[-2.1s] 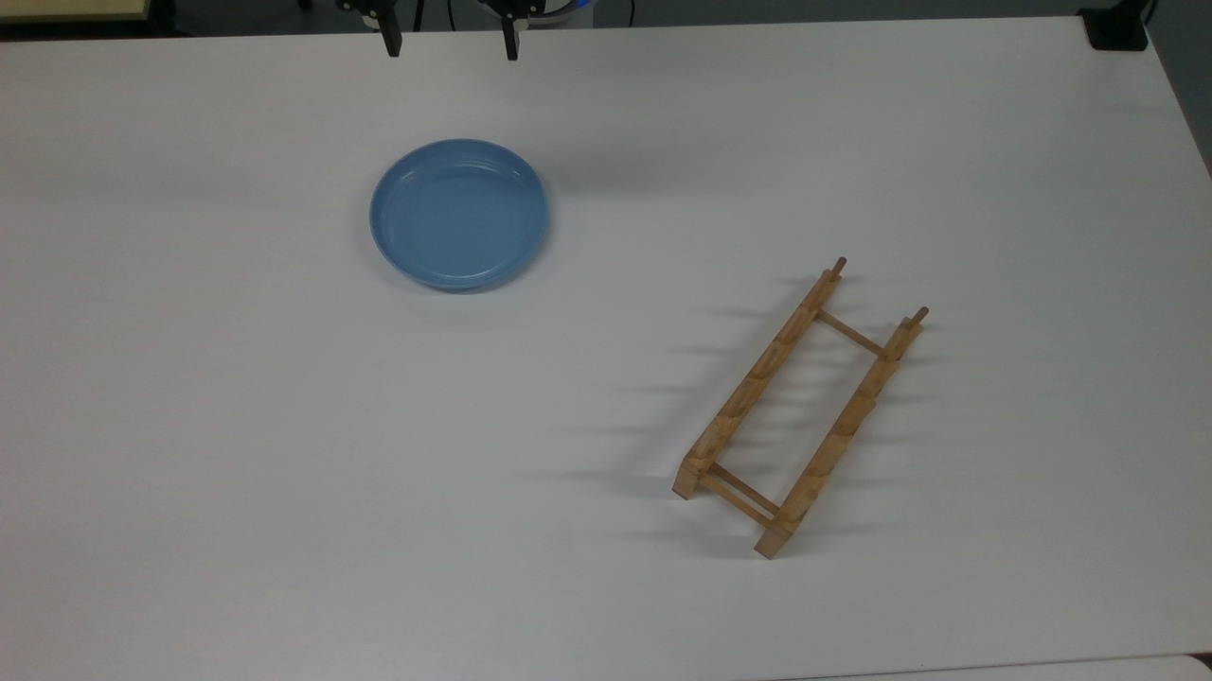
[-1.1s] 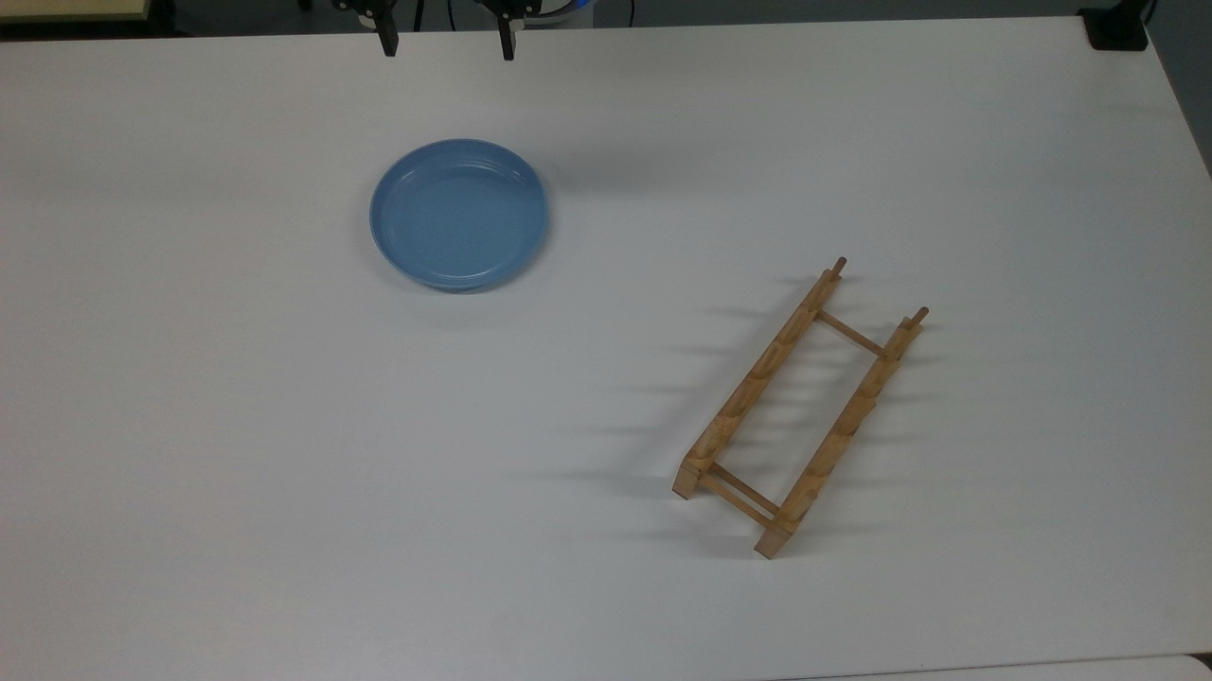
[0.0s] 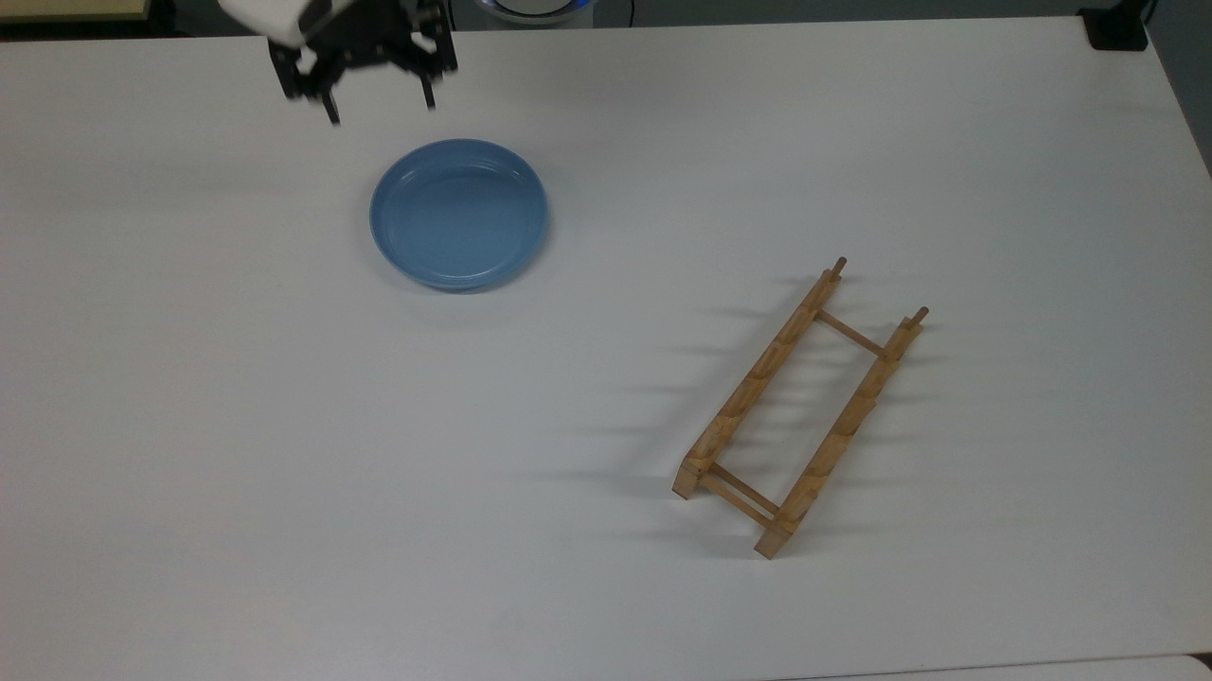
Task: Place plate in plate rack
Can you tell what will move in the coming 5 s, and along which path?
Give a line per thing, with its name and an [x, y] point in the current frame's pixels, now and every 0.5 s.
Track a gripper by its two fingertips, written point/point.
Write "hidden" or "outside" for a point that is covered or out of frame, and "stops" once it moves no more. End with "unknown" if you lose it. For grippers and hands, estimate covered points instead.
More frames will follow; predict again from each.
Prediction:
blue plate: [458, 216] [458, 216] [458, 216] [458, 218] [452, 248] [437, 272] [452, 268] [559, 253] [678, 243] [768, 246] [851, 245]
gripper: [342, 117]/[428, 104] [368, 198]/[446, 192] [351, 226]/[423, 223] [338, 244]/[396, 247] [365, 254]/[376, 255] [349, 259]/[356, 260] [342, 237]/[347, 238] [432, 205]/[438, 206] [589, 153]/[596, 155] [655, 163]/[660, 166] [764, 162]/[769, 164]

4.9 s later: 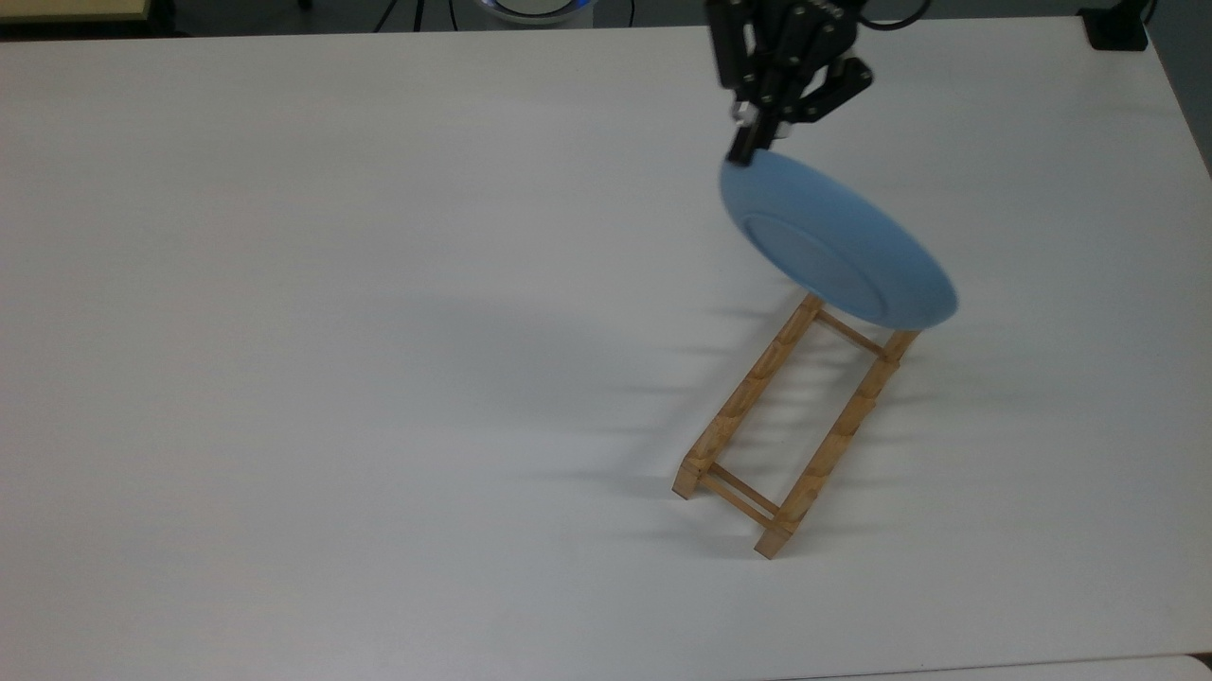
blue plate: [837, 240] [885, 256] [857, 279] [836, 306] [839, 315] [815, 329] [826, 340] stops
gripper: [735, 162]/[740, 165] [804, 192]/[808, 194] [793, 218]/[797, 221] [772, 247]/[776, 249] [782, 262]/[785, 264] [781, 267]/[803, 280] [770, 250]/[822, 279] [778, 173]/[889, 207] [669, 93]/[775, 136] outside/[609, 11] outside

